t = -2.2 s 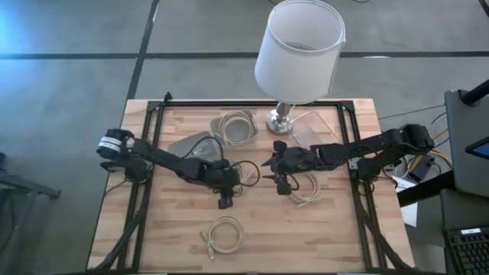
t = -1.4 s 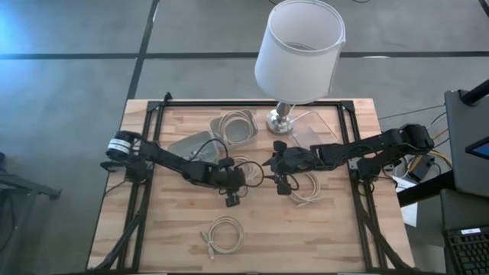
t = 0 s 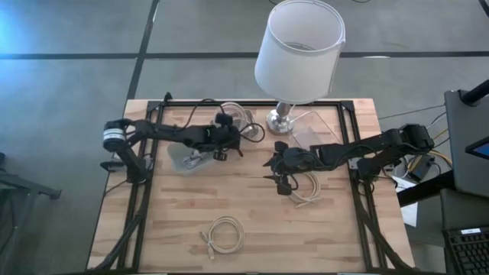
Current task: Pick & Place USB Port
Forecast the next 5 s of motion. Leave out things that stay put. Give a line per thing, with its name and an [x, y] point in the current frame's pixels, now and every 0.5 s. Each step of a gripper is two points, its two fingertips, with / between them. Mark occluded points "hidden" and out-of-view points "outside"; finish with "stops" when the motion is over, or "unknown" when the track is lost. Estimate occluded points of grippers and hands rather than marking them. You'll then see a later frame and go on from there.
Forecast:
coiled white cable: [225, 235] [225, 235] [225, 235] [225, 235] [225, 235] [225, 235] [225, 234] [228, 223] [233, 204] [239, 182] [245, 167]
robot's left gripper: [230, 133]/[230, 134] [229, 134]/[228, 136] [229, 129]/[227, 135] [236, 143]/[234, 150] [232, 196]/[229, 204] [231, 215]/[228, 223] [230, 213]/[228, 221] [230, 208]/[230, 214] [234, 187]/[234, 188] [243, 167]/[243, 169] [244, 155]/[245, 156]
robot's right gripper: [264, 177]/[263, 167] [264, 177]/[263, 167] [264, 177]/[263, 167] [264, 177]/[264, 167] [264, 177]/[264, 167] [264, 177]/[264, 167] [261, 175]/[259, 165] [258, 172]/[255, 162] [258, 172]/[255, 162] [257, 173]/[256, 163] [255, 166]/[258, 157]

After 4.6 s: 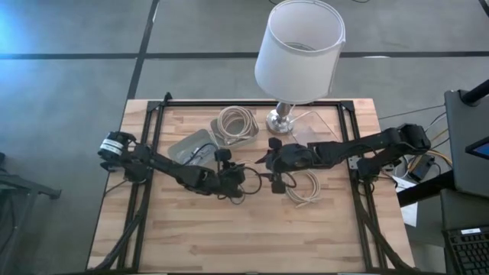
coiled white cable: [241, 177] [246, 164] [245, 155] [246, 155] [245, 155] [247, 153] [259, 148] [281, 139] [309, 130] [315, 129] [321, 129]
robot's left gripper: [244, 165]/[245, 166] [245, 154]/[245, 156] [247, 158]/[247, 159] [247, 159]/[248, 159] [251, 162]/[251, 162] [249, 158]/[250, 160] [247, 153]/[250, 159] stops
robot's right gripper: [256, 174]/[256, 164] [255, 166]/[257, 157] [261, 153]/[265, 146] [255, 154]/[259, 146] [253, 154]/[254, 151] [256, 151]/[256, 151] [270, 146]/[270, 146] [295, 136]/[295, 136] [324, 133]/[324, 133] [331, 125]/[331, 125] [337, 128]/[337, 128]

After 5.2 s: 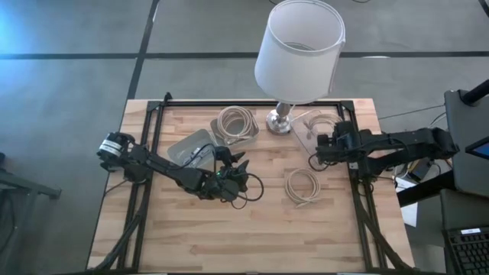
coiled white cable: [323, 129] [323, 141] stops
coiled white cable: [303, 187] [303, 187] [303, 187] [303, 187] [303, 187] [303, 187] [303, 188] [301, 190] [291, 185] [303, 165] [320, 142]
robot's left gripper: [244, 152]/[247, 159] [244, 152]/[247, 159] [246, 155]/[249, 162] [233, 160]/[235, 168] [226, 167]/[227, 176] stops
robot's right gripper: [339, 132]/[339, 131] [328, 134]/[333, 133] [316, 136]/[323, 133] [302, 153]/[306, 148] [297, 187]/[297, 181] [292, 178]/[292, 173] [299, 178]/[298, 173] [298, 178]/[297, 175] [288, 172]/[288, 172] [310, 140]/[310, 139] [339, 129]/[339, 129]

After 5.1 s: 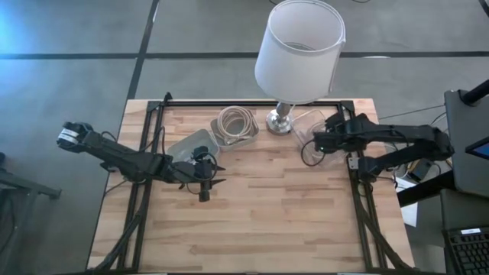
coiled white cable: [323, 137] [329, 125] [329, 118] [331, 123] [331, 127] stops
robot's left gripper: [225, 169]/[226, 178] [225, 169]/[226, 177] [225, 169]/[226, 177] [225, 169]/[226, 177] [225, 169]/[226, 177] [223, 164]/[224, 173] [206, 151]/[207, 160] [202, 150]/[204, 160] [192, 147]/[194, 156] [188, 150]/[189, 159] [190, 150]/[192, 159]
robot's right gripper: [340, 129]/[340, 128] [347, 122]/[347, 121] [350, 114]/[350, 114] [350, 122]/[351, 122] [346, 122]/[350, 121] [333, 130]/[338, 127] [329, 136]/[334, 133] [295, 149]/[297, 145] [289, 178]/[288, 174] [306, 165]/[305, 162] [311, 165]/[310, 162]

